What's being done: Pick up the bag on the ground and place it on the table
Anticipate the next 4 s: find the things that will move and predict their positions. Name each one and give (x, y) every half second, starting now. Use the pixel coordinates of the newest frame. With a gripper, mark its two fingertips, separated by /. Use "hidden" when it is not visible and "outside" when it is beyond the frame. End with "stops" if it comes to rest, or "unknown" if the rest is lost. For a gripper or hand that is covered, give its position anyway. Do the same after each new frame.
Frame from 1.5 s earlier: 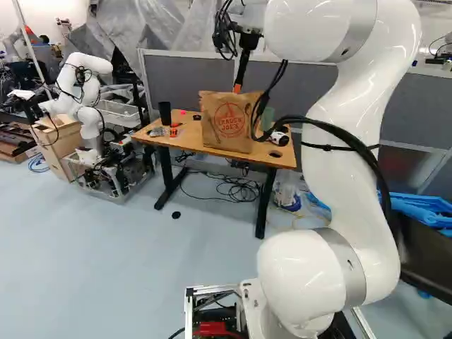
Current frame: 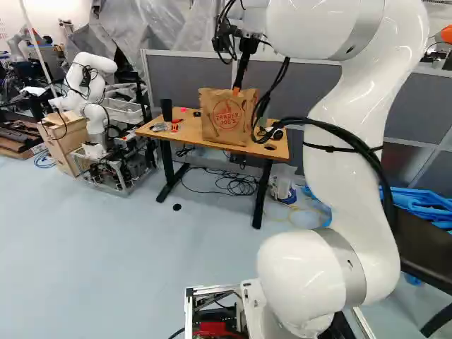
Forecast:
robot's right gripper: (234, 94)/(240, 79) (233, 99)/(241, 82) (231, 105)/(243, 88) (230, 113)/(247, 97) (230, 123)/(251, 109) (230, 132)/(255, 122) (231, 140)/(259, 133) (232, 146)/(262, 143) (233, 151)/(264, 149)

